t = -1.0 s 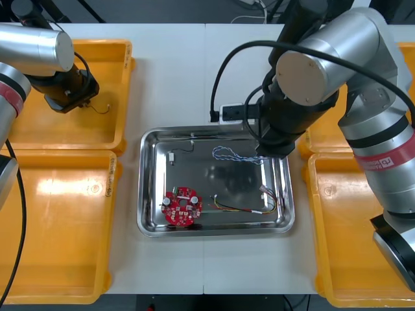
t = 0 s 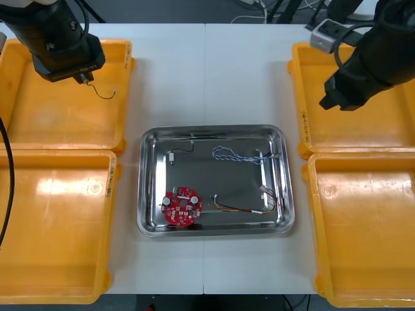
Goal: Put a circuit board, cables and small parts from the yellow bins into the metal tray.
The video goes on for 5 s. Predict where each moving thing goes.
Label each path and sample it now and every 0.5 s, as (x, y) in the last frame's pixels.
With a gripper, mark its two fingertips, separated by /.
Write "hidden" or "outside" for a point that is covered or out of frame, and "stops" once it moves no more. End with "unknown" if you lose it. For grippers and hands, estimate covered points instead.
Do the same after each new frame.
thin black wire with white connectors: (99, 91) (135, 112) (178, 141) (193, 160) (197, 166) stops
robot's left gripper: (89, 79)/(84, 81) (127, 97)/(121, 98) (169, 129)/(164, 130) (187, 150)/(182, 151) (189, 152)/(184, 152) (197, 150)/(178, 152) (187, 144)/(166, 148) (144, 125)/(121, 128) (104, 123)/(80, 127) (64, 123)/(39, 127) (37, 128)/(12, 129)
robot's right gripper: (321, 106)/(336, 90) (366, 118)/(388, 109) (393, 147)/outside (410, 162)/outside (409, 159)/outside (404, 164)/outside (406, 165)/outside (406, 168)/outside (407, 170)/outside (407, 167)/outside (404, 168)/outside

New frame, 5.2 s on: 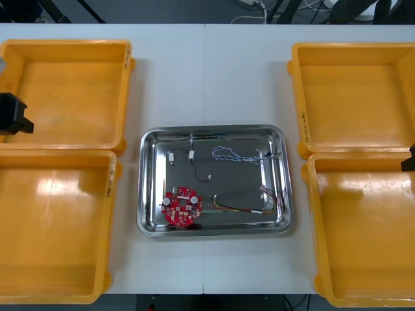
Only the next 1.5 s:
robot's left gripper: (32, 130)/(7, 131) (23, 139)/outside (19, 146)/outside (19, 151)/outside

